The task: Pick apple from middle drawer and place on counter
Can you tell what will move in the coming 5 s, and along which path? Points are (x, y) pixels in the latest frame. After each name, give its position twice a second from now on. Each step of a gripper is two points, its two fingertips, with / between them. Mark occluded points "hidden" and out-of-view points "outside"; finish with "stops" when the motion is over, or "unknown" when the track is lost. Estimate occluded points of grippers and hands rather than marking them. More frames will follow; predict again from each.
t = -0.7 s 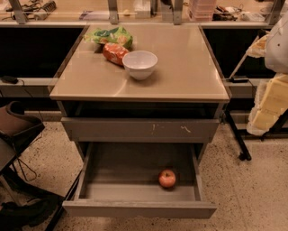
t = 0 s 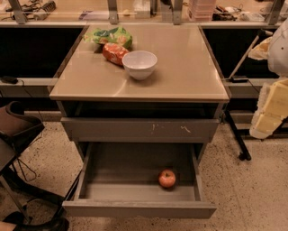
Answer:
robot gripper with yellow padded fingers: (249, 55)/(257, 135) (254, 61)/(264, 143) (259, 67)/(270, 151) (264, 72)/(276, 160) (270, 78)/(284, 168) (274, 83)/(286, 174) (278, 87)/(286, 180) (282, 92)/(286, 186) (286, 97)/(286, 191) outside (286, 115)/(286, 210)

